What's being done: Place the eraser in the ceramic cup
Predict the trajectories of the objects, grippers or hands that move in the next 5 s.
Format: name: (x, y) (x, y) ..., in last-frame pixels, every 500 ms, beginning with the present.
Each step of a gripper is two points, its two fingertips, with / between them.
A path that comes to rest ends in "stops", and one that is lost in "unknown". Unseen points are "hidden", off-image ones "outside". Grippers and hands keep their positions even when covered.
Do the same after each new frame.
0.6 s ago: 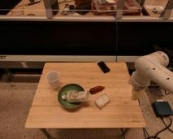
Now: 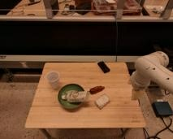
robot's right gripper: (133, 98)/(129, 82) (133, 98)/(129, 82) (133, 98)/(129, 82) (134, 98)/(130, 82) (130, 87)/(129, 73) (122, 74)/(123, 61) (114, 72)/(117, 60) (114, 72)/(116, 60) (108, 70)/(110, 58) (104, 68)/(107, 58) (102, 68)/(106, 58)

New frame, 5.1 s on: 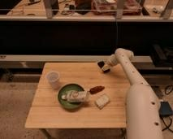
black eraser: (104, 67) (104, 67) (103, 67) (99, 68) (94, 66) (85, 62) (76, 69) (69, 71) (64, 73) (58, 73) (52, 72)
robot's right gripper: (102, 68)/(107, 59) (103, 71)/(107, 62) (102, 72)/(106, 64) (101, 70)/(102, 67) (96, 66)/(97, 64) (89, 63)/(89, 60) (80, 68)/(79, 65) (73, 71)/(71, 68) (72, 72)/(70, 68) (62, 72)/(59, 69) (56, 71)/(54, 68)

